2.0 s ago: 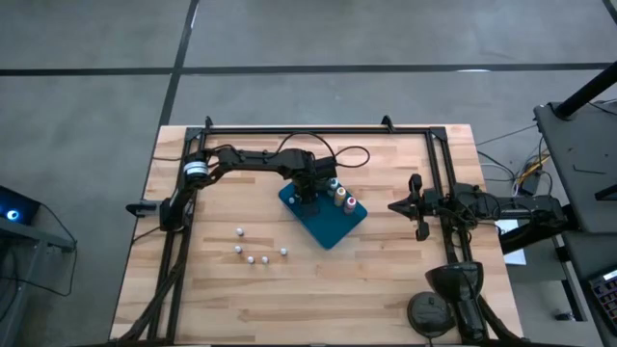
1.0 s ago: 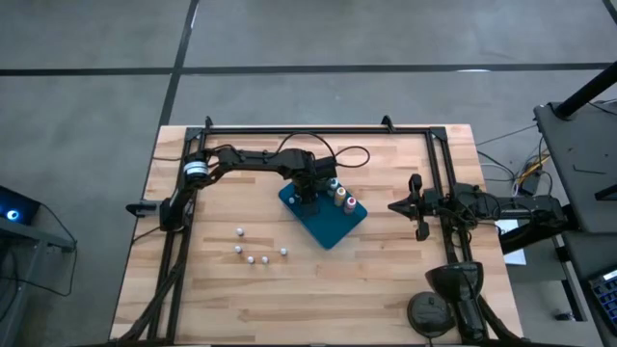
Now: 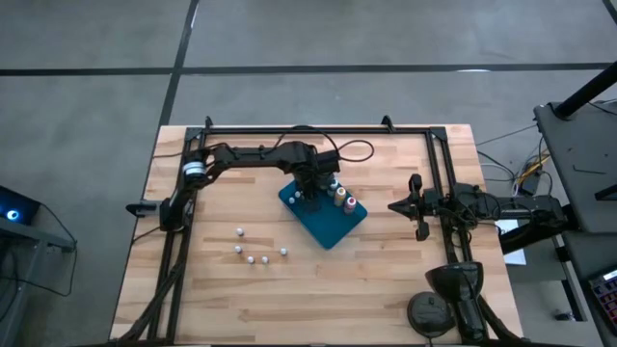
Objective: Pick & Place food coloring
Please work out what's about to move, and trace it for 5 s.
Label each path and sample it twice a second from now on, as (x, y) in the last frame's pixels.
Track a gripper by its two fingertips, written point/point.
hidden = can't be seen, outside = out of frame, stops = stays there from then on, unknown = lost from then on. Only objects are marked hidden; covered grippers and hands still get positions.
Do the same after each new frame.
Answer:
robot's left gripper: (312, 190)/(313, 198) (309, 195)/(310, 203) (311, 208)/(311, 217) (305, 217)/(304, 226) (278, 225)/(276, 234) (253, 226)/(251, 235) (243, 227)/(241, 235) (244, 223)/(244, 231) (241, 224)/(246, 230) stops

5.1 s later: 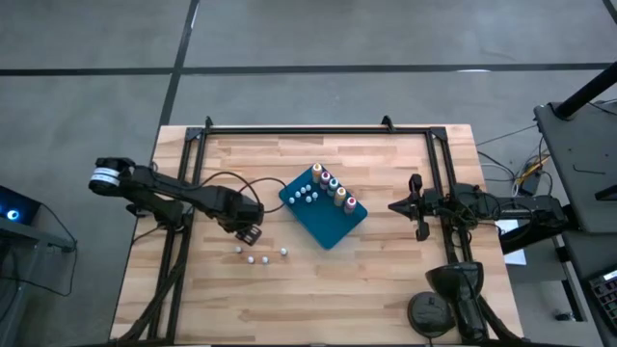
robot's left gripper: (242, 229)/(248, 234) (243, 231)/(247, 234) (247, 231)/(249, 233) (259, 227)/(261, 229) (276, 216)/(277, 218) (293, 203)/(294, 205) (300, 200)/(301, 203) stops

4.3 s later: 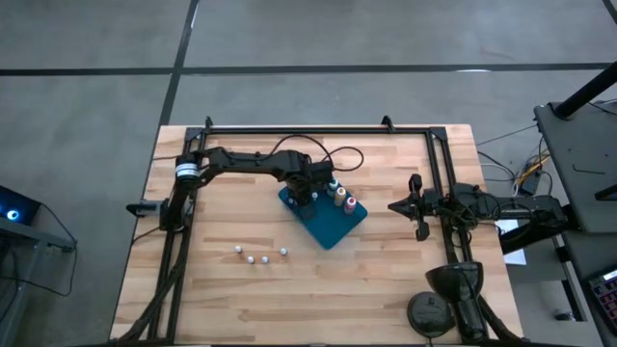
robot's left gripper: (304, 200)/(305, 202) (305, 198)/(305, 200) (304, 200)/(305, 203) (305, 200)/(306, 203) (306, 201)/(306, 203) (306, 201)/(306, 203) (305, 199)/(307, 205) (306, 193)/(308, 199) (305, 199)/(306, 205) (298, 212)/(298, 219) (281, 227)/(281, 233)

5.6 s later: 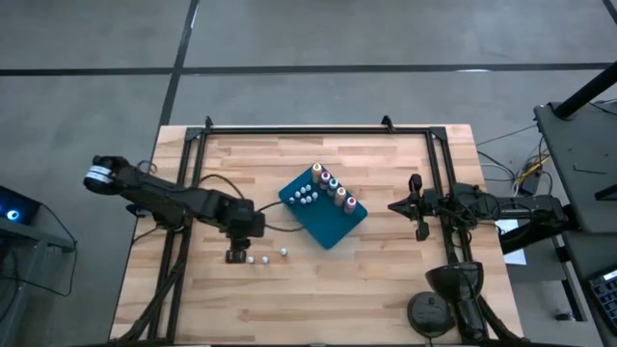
robot's left gripper: (255, 237)/(254, 244) (243, 244)/(241, 251) (241, 246)/(240, 252) (239, 245)/(239, 252) (239, 246)/(240, 252) (240, 247)/(242, 253) (242, 248)/(244, 254) (243, 249)/(244, 252) (243, 249)/(243, 252) (247, 240)/(248, 242) (263, 225)/(264, 227)

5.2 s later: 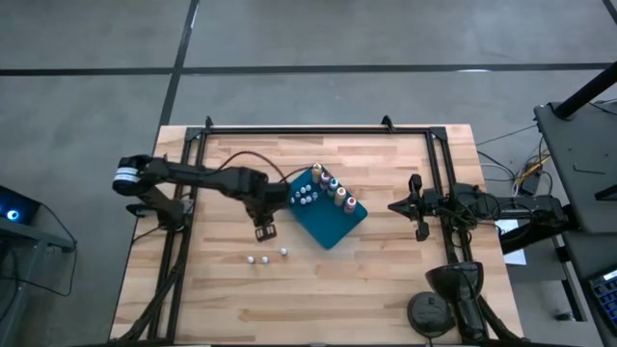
robot's left gripper: (269, 218)/(269, 220) (288, 199)/(289, 201) (298, 198)/(298, 200) (298, 198)/(299, 200) (301, 203)/(301, 205) stops

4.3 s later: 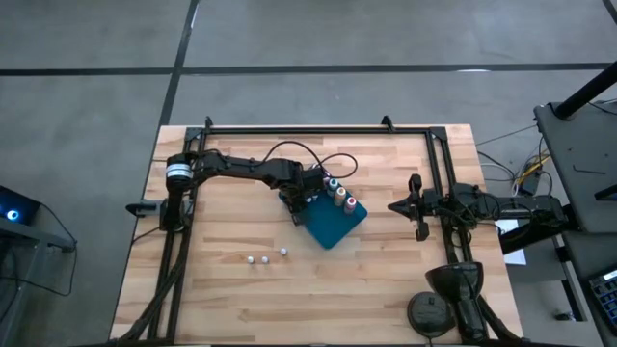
robot's left gripper: (301, 203)/(302, 206) (301, 203)/(302, 206) (301, 203)/(302, 206) (301, 201)/(303, 208) (300, 200)/(302, 207) (300, 199)/(302, 207) (297, 210)/(298, 218) (291, 229)/(291, 238) (291, 241)/(288, 251) (291, 246)/(288, 255) (290, 248)/(287, 257)

